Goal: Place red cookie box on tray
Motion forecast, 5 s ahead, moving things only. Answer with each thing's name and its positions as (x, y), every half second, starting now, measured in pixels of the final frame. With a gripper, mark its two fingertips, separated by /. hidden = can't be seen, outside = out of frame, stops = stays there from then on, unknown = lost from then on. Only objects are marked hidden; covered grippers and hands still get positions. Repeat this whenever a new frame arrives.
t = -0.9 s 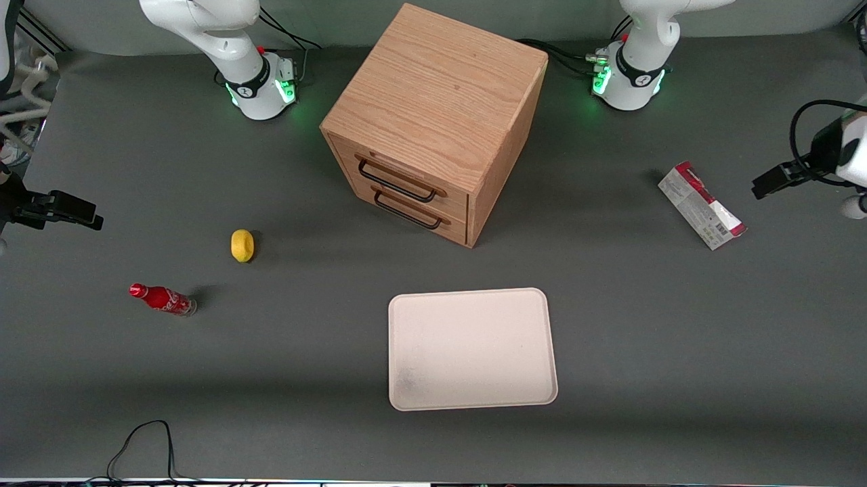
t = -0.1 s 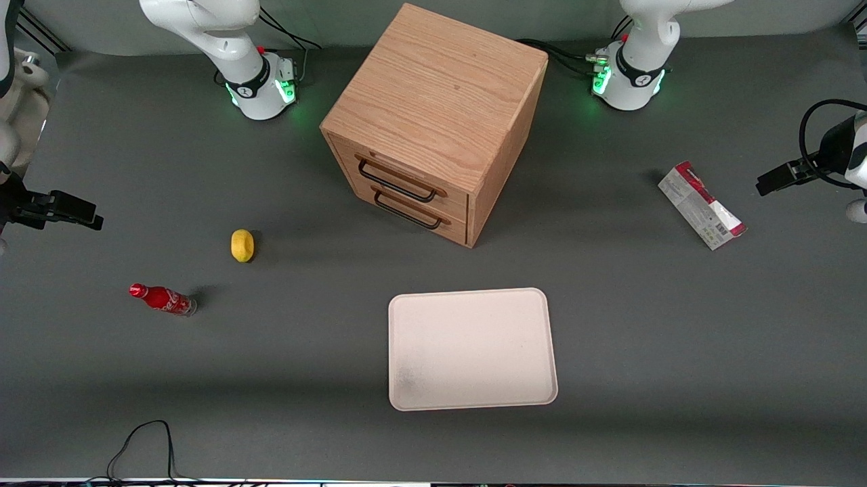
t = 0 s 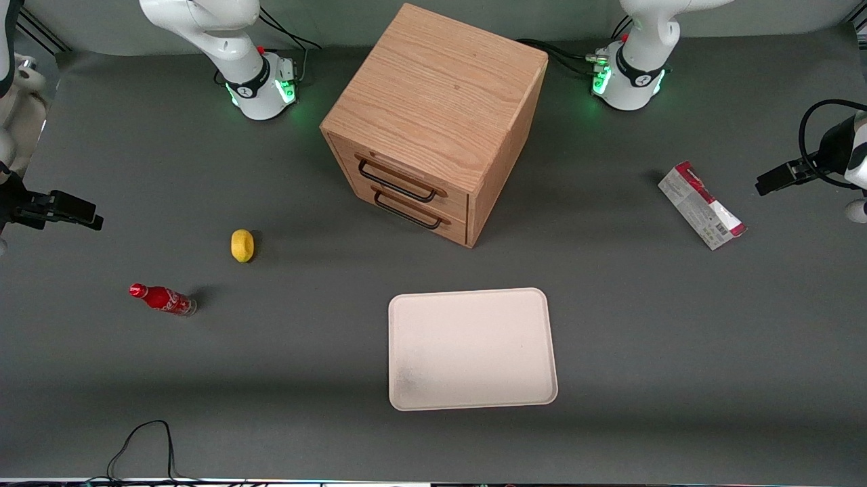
red and white cookie box: (702, 206) (702, 206) (702, 206) (702, 206) (702, 206) (702, 206) (702, 206) (702, 206) (710, 203) (727, 197) (735, 196)
gripper: (760, 190)/(814, 173) (760, 187)/(813, 170) (763, 185)/(817, 168) (822, 175)/outside (832, 164)/outside (760, 205)/(793, 177) (707, 211)/(733, 188) (695, 209)/(720, 187) (698, 204)/(710, 194) (704, 199)/(705, 199) (758, 182)/(758, 181)

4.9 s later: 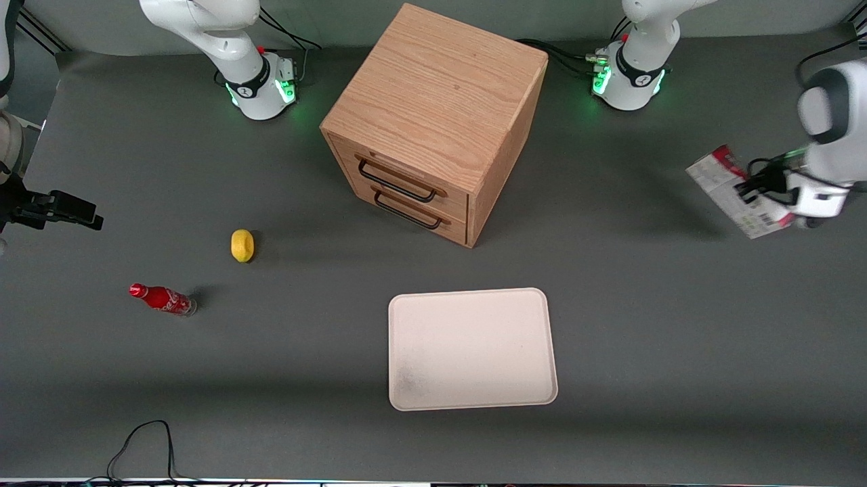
red and white cookie box: (741, 192) (713, 210) (685, 227) (622, 257) (526, 303) (528, 326) (535, 337) stops
gripper: (739, 188)/(740, 188) (810, 149)/(811, 148) (780, 175)/(781, 174) (612, 256)/(613, 255) (525, 301)/(526, 301) (532, 325)/(533, 325) (535, 334)/(536, 333) (523, 335)/(548, 332) (548, 323)/(592, 317) (647, 251)/(699, 245) (762, 169)/(819, 157)

